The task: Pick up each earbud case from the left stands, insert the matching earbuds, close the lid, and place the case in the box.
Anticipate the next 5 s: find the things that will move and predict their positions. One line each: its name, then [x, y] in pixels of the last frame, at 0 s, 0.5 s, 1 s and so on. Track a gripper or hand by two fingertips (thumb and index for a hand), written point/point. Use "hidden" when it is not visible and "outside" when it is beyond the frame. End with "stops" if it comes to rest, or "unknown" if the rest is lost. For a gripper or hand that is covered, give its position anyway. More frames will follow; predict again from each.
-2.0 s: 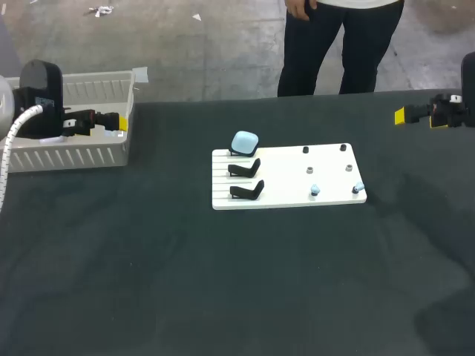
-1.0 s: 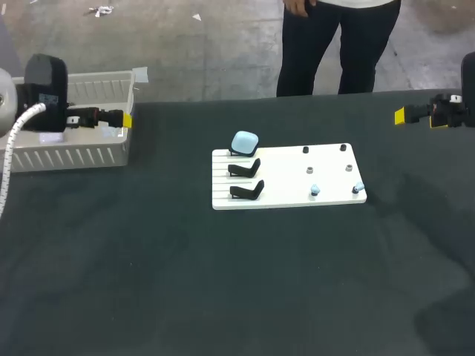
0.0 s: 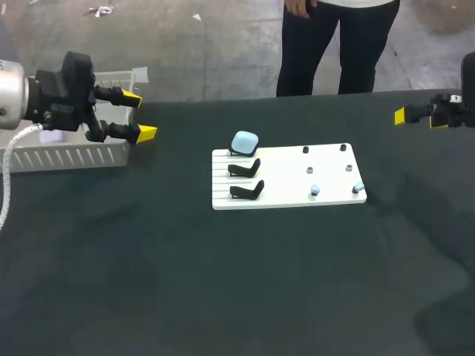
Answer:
hand on the left: [315, 7]/[308, 19] [292, 8]/[287, 19] [270, 9]/[267, 19] [248, 10]/[246, 19] [260, 17]/[257, 27] [271, 24]/[267, 35] [283, 31]/[278, 42] [283, 33]/[278, 45] stops
hand on the right: outside outside outside [364, 13]/[368, 16] [368, 22]/[371, 26] [373, 30]/[374, 36] [377, 38]/[377, 45] [378, 41]/[379, 49] [379, 43]/[380, 53] stops
robot's left gripper: [140, 103]/[154, 131] [166, 111]/[173, 142] [205, 119]/[210, 149] [222, 123]/[226, 151] [221, 122]/[226, 150] [234, 128]/[238, 154] [242, 132]/[246, 155] [246, 138]/[248, 155] [246, 142]/[247, 153] stops

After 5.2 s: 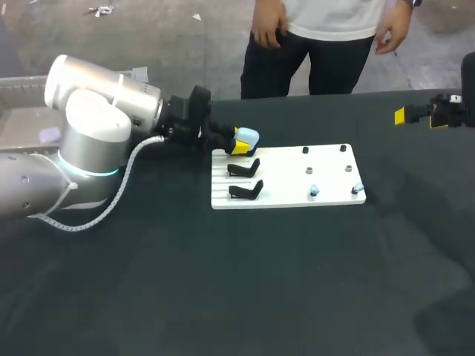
light blue earbud case: [246, 139] [261, 129] [275, 118] [289, 108] [291, 108] [293, 108] [278, 104] [272, 101] [268, 99] stops
hand on the left: [285, 35]/[279, 47] [285, 34]/[280, 46] [286, 33]/[281, 45] [286, 32]/[281, 44] [285, 30]/[280, 43] [283, 29]/[279, 41] [263, 20]/[259, 30] [294, 16]/[289, 27] [338, 15]/[334, 28] [321, 19]/[316, 30] [304, 18]/[300, 27]
hand on the right: [376, 43]/[376, 53] [376, 42]/[376, 52] [375, 41]/[375, 51] [374, 40]/[374, 50] [372, 33]/[372, 43] [369, 25]/[370, 35] [354, 10]/[356, 22] [384, 7]/[387, 18] [426, 7]/[429, 16] [415, 6]/[415, 12] [414, 4]/[415, 10]
robot's left gripper: [247, 141]/[248, 148] [249, 124]/[250, 132] [273, 111]/[273, 119] [290, 110]/[291, 118] [297, 113]/[297, 121] [296, 116]/[296, 124] [281, 107]/[282, 114] [273, 101]/[274, 109] stops
robot's right gripper: [398, 120]/[432, 123] [398, 120]/[432, 123] [354, 127]/[387, 126] [322, 127]/[353, 124] [309, 122]/[340, 120] [309, 115]/[338, 114] [336, 119]/[367, 114] [359, 146]/[396, 138] [360, 150]/[400, 141] [364, 176]/[406, 167] [352, 198]/[391, 182]

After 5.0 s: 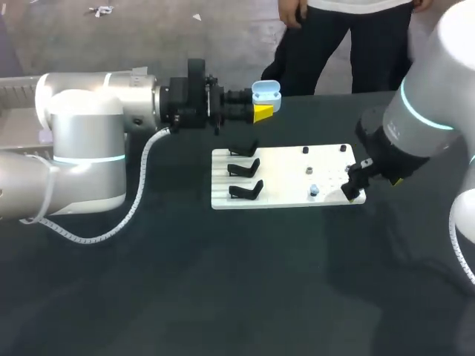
hand on the left: [304, 18]/[300, 27] [306, 19]/[301, 29] [307, 21]/[303, 31] [309, 21]/[305, 32] [312, 21]/[307, 32] [315, 21]/[310, 32] [318, 23]/[314, 35] [318, 22]/[313, 34] [316, 21]/[311, 32] [314, 20]/[309, 31] outside
robot's right gripper: [352, 198]/[391, 182] [345, 202]/[383, 185] [348, 197]/[373, 185] [352, 194]/[371, 186] [354, 193]/[369, 187] [353, 194]/[368, 189] [356, 193]/[364, 190] [357, 193]/[364, 191] [355, 184]/[362, 181] [342, 162]/[350, 159] [340, 150]/[348, 146]

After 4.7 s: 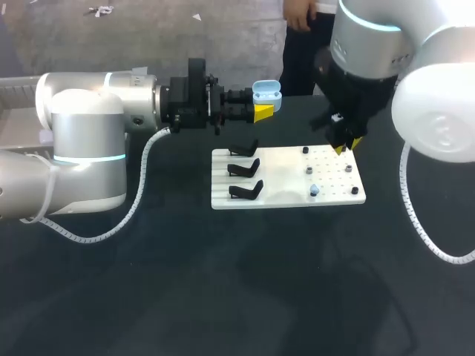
light blue earbud: hidden hidden [329, 138] [322, 130] [310, 117] [287, 91] [274, 83] [272, 87] stops
robot's right gripper: [340, 151]/[348, 147] [340, 149]/[349, 146] [329, 148]/[339, 149] [320, 141]/[329, 145] [308, 129]/[316, 133] [286, 93]/[294, 96] [271, 82]/[280, 85] [270, 88]/[279, 90] stops

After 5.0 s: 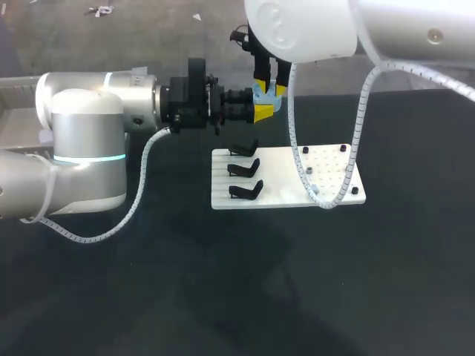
robot's right gripper: [270, 92]/[278, 94] [269, 94]/[278, 96] [269, 96]/[277, 98] [256, 89]/[286, 97] [265, 104]/[316, 116] [290, 143]/[341, 155] [301, 171]/[350, 187] [298, 187]/[344, 202] [297, 186]/[342, 202] [295, 189]/[340, 204] [299, 192]/[335, 205]

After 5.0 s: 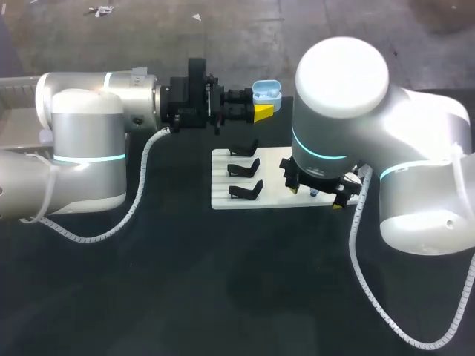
light blue earbud: [314, 189] [314, 189] [314, 189] [314, 189] [314, 189] [312, 187] [311, 176] [307, 166] [298, 149] [286, 124] [279, 110]
robot's right gripper: [299, 192]/[335, 205] [305, 193]/[326, 201] [306, 193]/[324, 200] [309, 192]/[323, 198] [312, 194]/[319, 197] [309, 191]/[317, 193] [307, 180]/[316, 181] [302, 173]/[311, 171] [298, 169]/[307, 166] [285, 138]/[293, 134] [268, 97]/[276, 93]

